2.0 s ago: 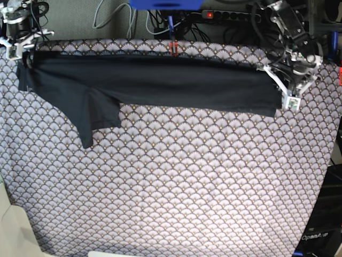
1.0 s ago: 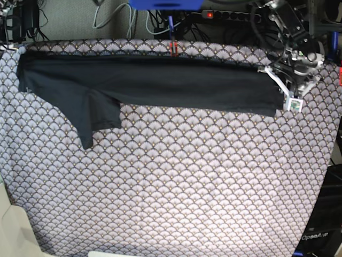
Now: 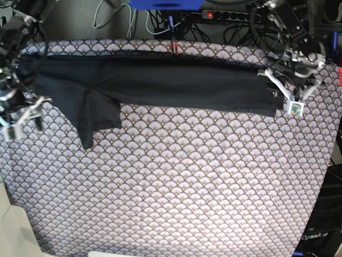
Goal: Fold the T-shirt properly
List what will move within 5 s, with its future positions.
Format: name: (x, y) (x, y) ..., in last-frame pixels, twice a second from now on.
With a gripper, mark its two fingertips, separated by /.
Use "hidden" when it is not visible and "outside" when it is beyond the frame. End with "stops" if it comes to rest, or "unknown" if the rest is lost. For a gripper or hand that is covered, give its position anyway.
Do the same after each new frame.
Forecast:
robot's left gripper: (291, 97)/(273, 93) (294, 102)/(276, 99) (299, 97)/(281, 95) (300, 92)/(282, 90) (300, 94)/(282, 91) stops
robot's right gripper: (41, 129)/(24, 133) (77, 136)/(60, 142) (89, 141)/(73, 146) (90, 148)/(76, 152) (88, 145)/(79, 147) (79, 149)/(78, 149) (80, 133)/(79, 133) (75, 108)/(74, 108) (67, 128)/(56, 133) (72, 127)/(55, 134) (76, 133)/(59, 139)

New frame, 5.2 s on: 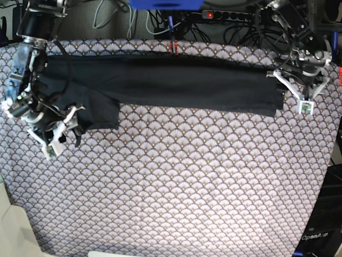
black T-shirt: (142, 87) (142, 87) (142, 87) (141, 87) (143, 85) (146, 84) (149, 82) stops
robot's left gripper: (301, 95)/(282, 93) (300, 95)/(282, 93) (300, 95)/(282, 93) (300, 97)/(282, 94) (301, 99)/(283, 97) (302, 99)/(283, 97) (301, 98)/(283, 96) (303, 96)/(285, 94) (312, 90)/(294, 89) (310, 97)/(292, 96) (292, 90)/(275, 89)
robot's right gripper: (84, 132)/(68, 139) (88, 134)/(72, 140) (81, 138)/(80, 139) (77, 134)/(76, 134) (72, 106)/(71, 106) (55, 81)/(54, 82) (49, 59)/(49, 59) (47, 73)/(43, 74) (36, 74)/(28, 77) (34, 82)/(26, 84) (47, 83)/(39, 84)

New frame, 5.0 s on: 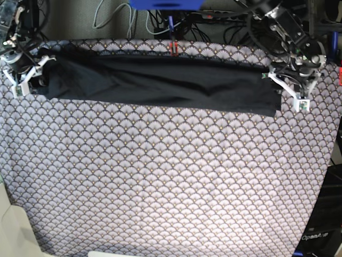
black T-shirt: (150, 81) (151, 81) (151, 82) (150, 82) (149, 83) (147, 84) (140, 84) (132, 84) (126, 84) (125, 84) (123, 84)
robot's left gripper: (292, 90)/(275, 89) (284, 96)/(267, 95) (274, 97)/(257, 96) (271, 94)/(254, 94) (260, 92)/(250, 91) (251, 92)/(247, 91) (249, 98)/(245, 96) (224, 106)/(221, 104) (190, 109)/(186, 107) (180, 111)/(176, 109) (153, 110)/(151, 107)
robot's right gripper: (47, 83)/(39, 84) (51, 84)/(43, 86) (52, 84)/(44, 86) (52, 84)/(44, 86) (52, 87)/(45, 89) stops

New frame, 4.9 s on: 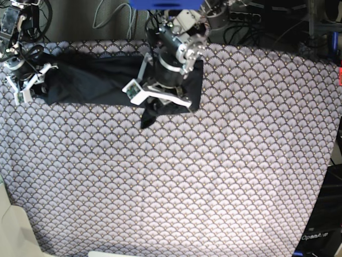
black T-shirt: (124, 84) (120, 83) (115, 81) (113, 82) stops
robot's left gripper: (155, 107)/(153, 104) (134, 100)/(133, 97) (125, 88)/(124, 84) (117, 102)/(115, 99) (109, 90)/(108, 86) (108, 95)/(105, 86) (107, 95)/(104, 86) (110, 106)/(100, 76) (105, 109)/(98, 90) (128, 130)/(128, 130) (107, 92)/(107, 92)

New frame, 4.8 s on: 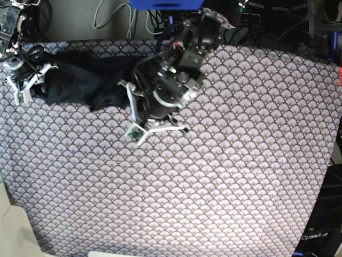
black T-shirt: (111, 81) (111, 81) (110, 81) (108, 82) (108, 81) (107, 81) (107, 81) (108, 81) (108, 81) (112, 82) (118, 82)
robot's left gripper: (134, 123)/(134, 123) (116, 112)/(116, 112) (164, 92)/(163, 92) (158, 89)/(158, 89) (165, 93)/(165, 92) (165, 91)/(165, 91) (165, 91)/(165, 91) (166, 91)/(165, 91) (171, 91)/(171, 90) (196, 103)/(196, 103) (197, 95)/(197, 94)
robot's right gripper: (51, 89)/(43, 90) (51, 90)/(43, 91) (49, 92)/(43, 94) (48, 92)/(40, 94) (32, 95)/(19, 98) (16, 94)/(1, 95) (26, 84)/(11, 84) (33, 80)/(19, 79) (31, 81)/(29, 81) (36, 94)/(34, 94) (51, 96)/(49, 96)

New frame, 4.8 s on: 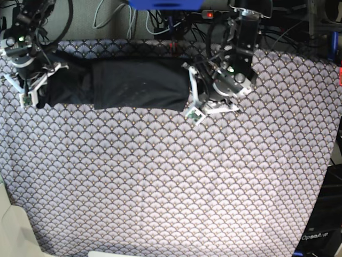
black T-shirt: (115, 82) (121, 83) (127, 84) (135, 85) (139, 87) (144, 85) (151, 86) stops
robot's left gripper: (196, 98)/(196, 98) (206, 92)/(206, 92) (225, 92)/(225, 92) (223, 92)/(223, 92) (223, 92)/(223, 92) (226, 92)/(226, 92) (248, 94)/(247, 94) (248, 94)/(248, 94) (248, 94)/(248, 94) (248, 94)/(248, 94) (244, 100)/(243, 100)
robot's right gripper: (45, 93)/(43, 93) (55, 99)/(54, 99) (86, 104)/(85, 105) (124, 97)/(122, 98) (154, 103)/(153, 104) (173, 96)/(171, 98) (193, 94)/(191, 95) (191, 90)/(189, 91) (201, 80)/(198, 85) (198, 98)/(195, 104) (147, 103)/(146, 105)

